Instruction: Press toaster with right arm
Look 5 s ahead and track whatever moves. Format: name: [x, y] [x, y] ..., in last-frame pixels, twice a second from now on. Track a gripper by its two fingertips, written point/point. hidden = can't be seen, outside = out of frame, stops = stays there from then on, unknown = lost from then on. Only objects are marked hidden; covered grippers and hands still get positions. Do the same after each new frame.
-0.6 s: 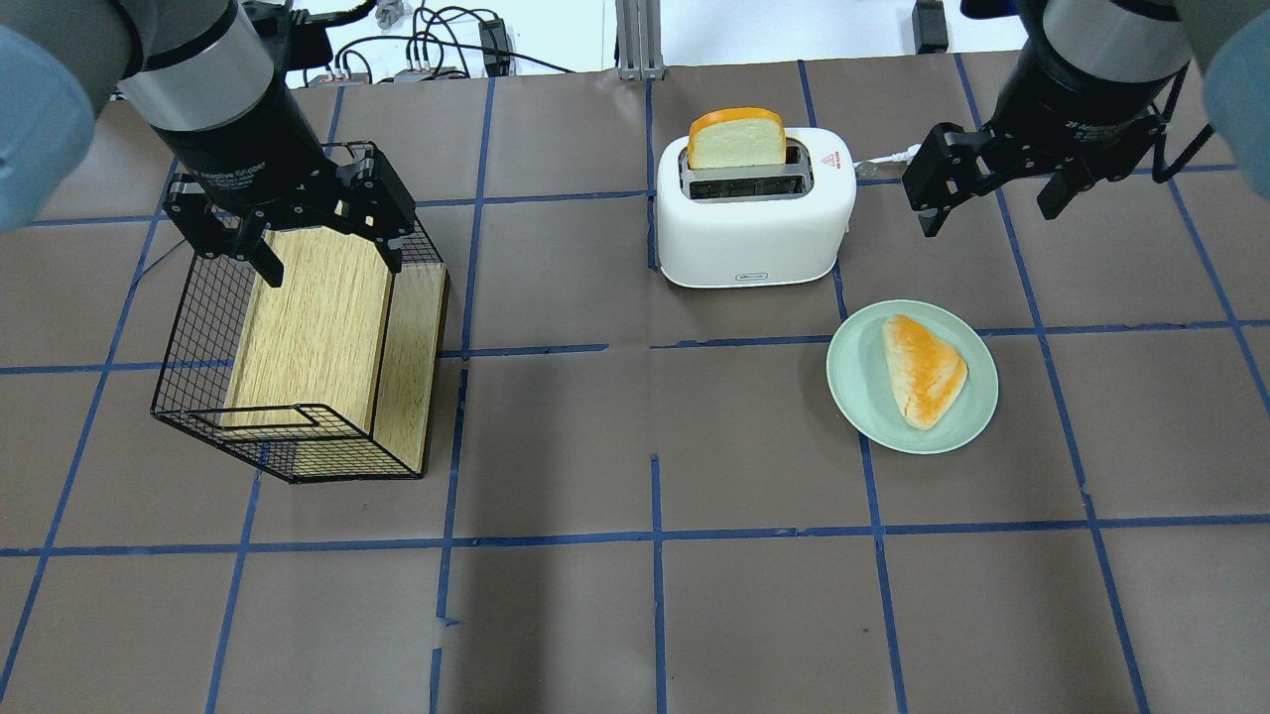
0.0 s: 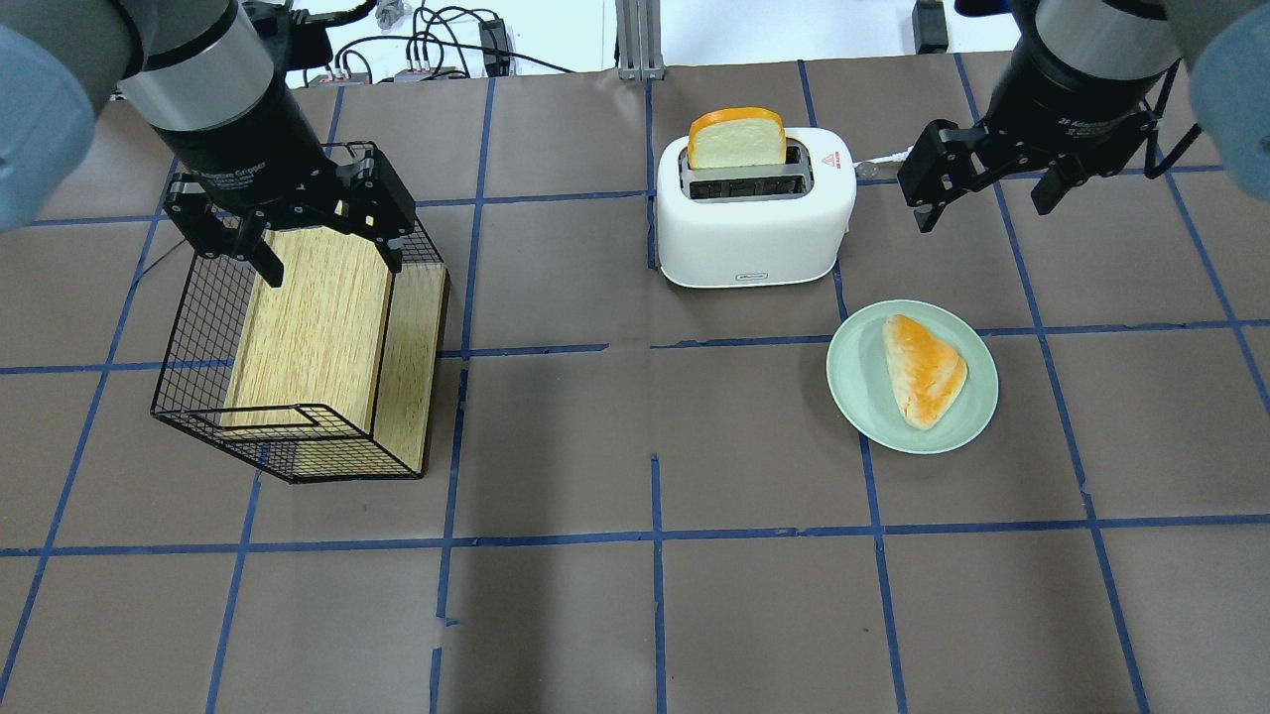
robot's right gripper: [926, 222]/[1033, 206] [920, 207]/[1023, 193] [945, 154]/[1000, 152] [965, 150]/[965, 150] [915, 162]/[915, 162] [887, 161]/[887, 161] [878, 156]/[878, 156] [875, 157]/[875, 157] [871, 164]/[871, 165] [867, 172]/[867, 173] [864, 177]/[864, 178]

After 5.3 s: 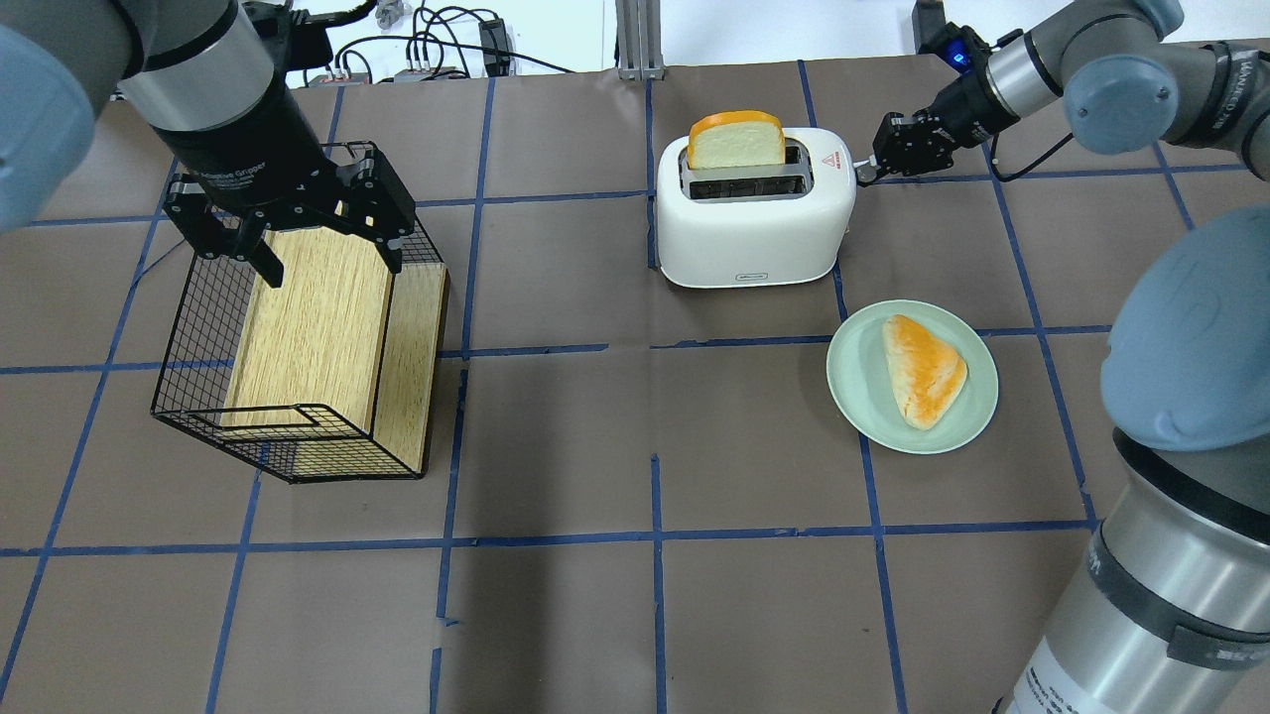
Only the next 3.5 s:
robot's right gripper: [860, 179]/[861, 179] [884, 146]/[884, 146] [906, 121]/[932, 114] [871, 112]/[945, 102] [933, 95]/[1024, 83] [922, 160]/[1029, 152] [917, 210]/[1025, 197] [915, 230]/[1022, 219]

